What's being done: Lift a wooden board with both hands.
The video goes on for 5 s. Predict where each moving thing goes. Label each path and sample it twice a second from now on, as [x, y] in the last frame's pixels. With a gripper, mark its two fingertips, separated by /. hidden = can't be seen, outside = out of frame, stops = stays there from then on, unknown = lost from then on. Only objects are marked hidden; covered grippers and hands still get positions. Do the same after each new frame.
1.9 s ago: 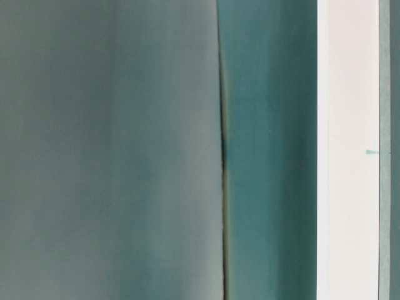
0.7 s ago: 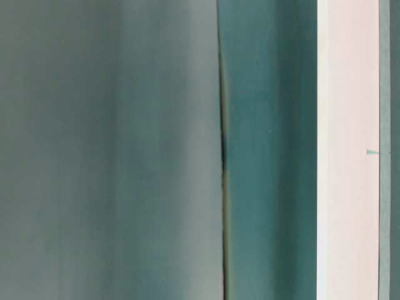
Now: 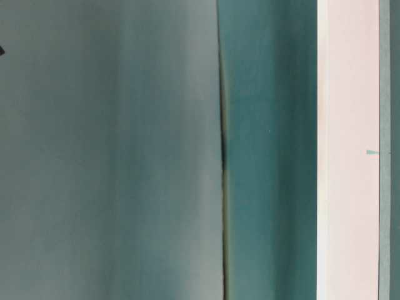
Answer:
white wooden board: [348, 152] [348, 152] [348, 152] [348, 152] [348, 152] [348, 152] [345, 150] [264, 152] [157, 154] [58, 147] [0, 144]
left gripper: outside outside [316, 299]/[289, 299] [368, 299]/[335, 298] [381, 299]/[349, 299] [372, 299]/[358, 299] [364, 299]/[355, 299] [286, 299]/[278, 299] outside outside outside
right gripper: outside outside [295, 0]/[267, 2] [358, 0]/[324, 15] [380, 0]/[345, 18] [373, 1]/[359, 10] [367, 0]/[357, 6] [289, 0]/[280, 6] [185, 0]/[178, 5] [94, 0]/[88, 0] outside

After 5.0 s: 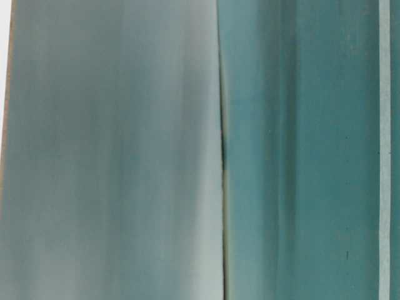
white wooden board: [0, 144] hidden hidden hidden [96, 147] [197, 147] [247, 149] [285, 152] [324, 155] [343, 151] [344, 149]
left gripper: outside outside outside outside [116, 299]/[109, 298] [226, 299]/[218, 294] [275, 299]/[266, 295] [310, 299]/[302, 298] [346, 299]/[338, 299] [369, 299]/[358, 297] [373, 299]/[361, 295]
right gripper: outside outside outside outside [110, 7]/[104, 15] [211, 12]/[203, 20] [262, 14]/[254, 22] [303, 15]/[295, 23] [343, 17]/[335, 25] [365, 14]/[356, 23] [366, 15]/[358, 23]

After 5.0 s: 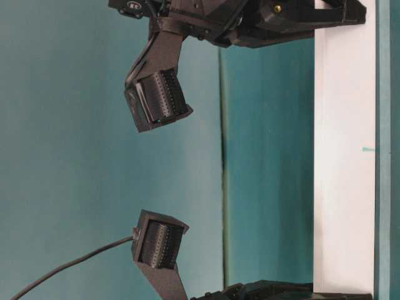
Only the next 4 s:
left gripper: [373, 299]/[361, 295] [373, 299]/[361, 296] [373, 299]/[361, 297] [376, 299]/[355, 299] [375, 299]/[338, 299] [317, 299]/[285, 295] [188, 299]/[171, 293] outside outside
right gripper: [366, 15]/[358, 23] [366, 17]/[358, 25] [366, 18]/[358, 26] [371, 22]/[352, 33] [377, 25]/[333, 43] [316, 36]/[275, 53] [181, 51]/[163, 64] outside outside

